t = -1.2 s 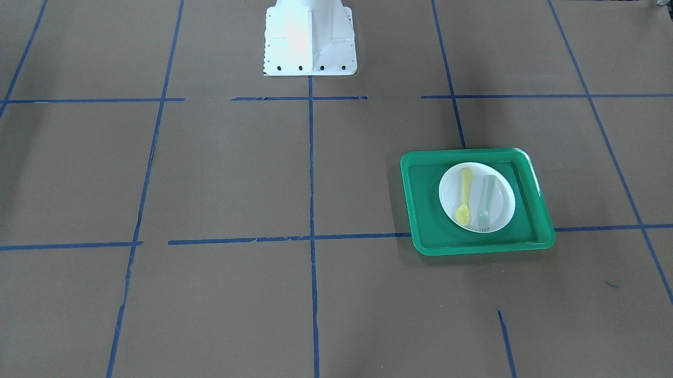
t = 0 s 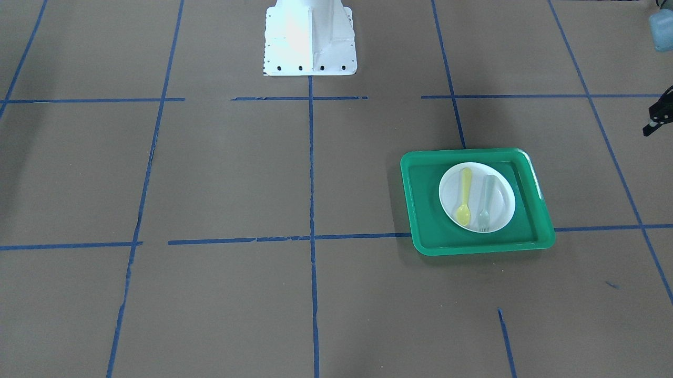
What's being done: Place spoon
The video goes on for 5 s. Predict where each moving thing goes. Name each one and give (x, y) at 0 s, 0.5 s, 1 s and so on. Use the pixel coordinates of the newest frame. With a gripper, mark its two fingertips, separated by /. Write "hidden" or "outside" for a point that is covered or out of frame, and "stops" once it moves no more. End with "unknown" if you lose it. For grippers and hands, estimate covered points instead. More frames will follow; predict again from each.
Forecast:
yellow spoon: (465, 197) (465, 197) (465, 197) (465, 197) (465, 197) (465, 197) (464, 197) (463, 197) (459, 197) (450, 199) (441, 202)
robot's left gripper: outside/(653, 134) (605, 171)/(565, 157) (533, 193)/(495, 181) (489, 202)/(457, 191) (477, 204)/(458, 198) (476, 204)/(457, 198) (470, 202)/(456, 197) (466, 200)/(457, 197) (467, 197)/(461, 195) (458, 195)/(451, 194) (434, 203)/(427, 203)

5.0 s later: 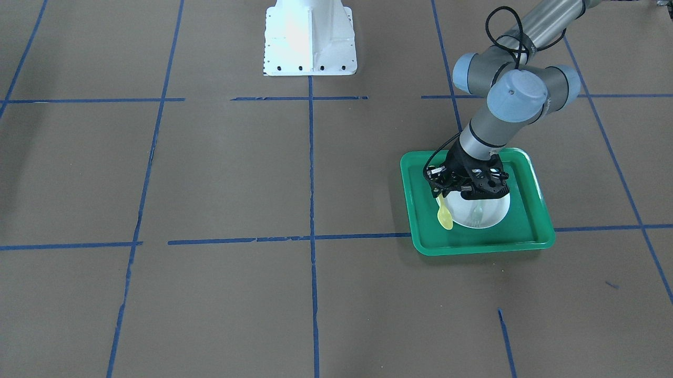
yellow spoon: (442, 202) (433, 203) (424, 205) stops
robot's left gripper: (434, 203)/(428, 203) (426, 204)/(419, 205) (426, 203)/(415, 204) (428, 201)/(414, 202) (468, 201)/(431, 200) (561, 192)/(519, 189) outside/(632, 157) outside outside outside outside

